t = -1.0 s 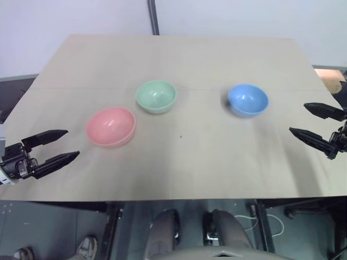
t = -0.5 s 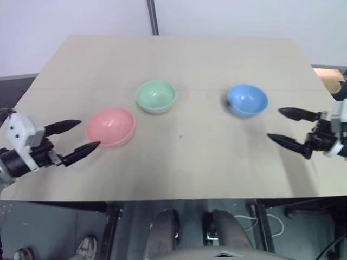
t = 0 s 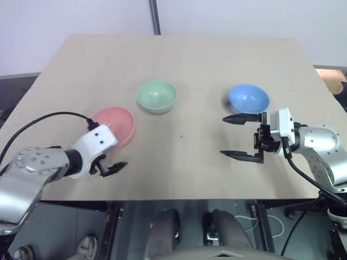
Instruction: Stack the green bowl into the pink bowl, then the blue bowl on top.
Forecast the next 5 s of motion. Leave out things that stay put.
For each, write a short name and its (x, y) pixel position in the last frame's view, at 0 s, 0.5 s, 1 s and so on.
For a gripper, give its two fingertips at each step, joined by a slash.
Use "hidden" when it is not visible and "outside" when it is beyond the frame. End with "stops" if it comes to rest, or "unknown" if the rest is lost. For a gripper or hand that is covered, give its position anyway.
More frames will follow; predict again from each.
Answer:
pink bowl: (111, 127) (117, 126) (175, 131) (185, 125) stops
green bowl: (157, 96) (157, 96) (160, 96) (160, 96) (161, 96) (161, 95) (166, 95) (177, 94) (188, 93) (186, 114) (185, 120)
left gripper: (113, 139)/(128, 163) (126, 134)/(134, 140) (175, 145)/(178, 150) (153, 105)/(154, 117) (151, 100)/(151, 110) (149, 95)/(149, 103) (153, 98)/(152, 109) (166, 103)/(166, 113) (179, 108)/(180, 117) (184, 101)/(182, 123) (169, 95)/(177, 119)
right gripper: (222, 119)/(220, 151) (228, 120)/(223, 151) (237, 122)/(228, 152) (242, 121)/(232, 150) (243, 120)/(232, 149) (244, 119)/(232, 148) (246, 120)/(233, 148) (252, 121)/(238, 149) (257, 123)/(243, 149) (261, 115)/(245, 138) (250, 103)/(236, 122)

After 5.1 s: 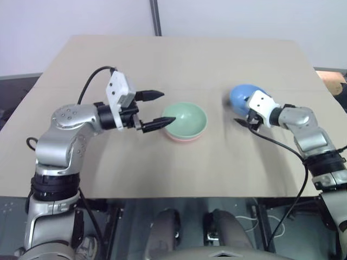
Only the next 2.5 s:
pink bowl: (185, 125) (187, 124) (189, 122) (188, 116) (182, 119) (182, 121)
green bowl: (185, 120) (189, 119) (192, 117) (192, 110) (182, 114) (181, 118)
blue bowl: (249, 101) (226, 103) (197, 107) (197, 105) (185, 109) (185, 113)
left gripper: (165, 94)/(176, 118) (152, 100)/(164, 121) (136, 103)/(151, 120) (135, 109)/(150, 125) (138, 103)/(153, 119) (130, 111)/(145, 128)
right gripper: (247, 100)/(234, 119) (225, 112)/(216, 123) (200, 119)/(191, 128) (194, 102)/(191, 121) (208, 97)/(201, 114) (246, 116)/(233, 138)

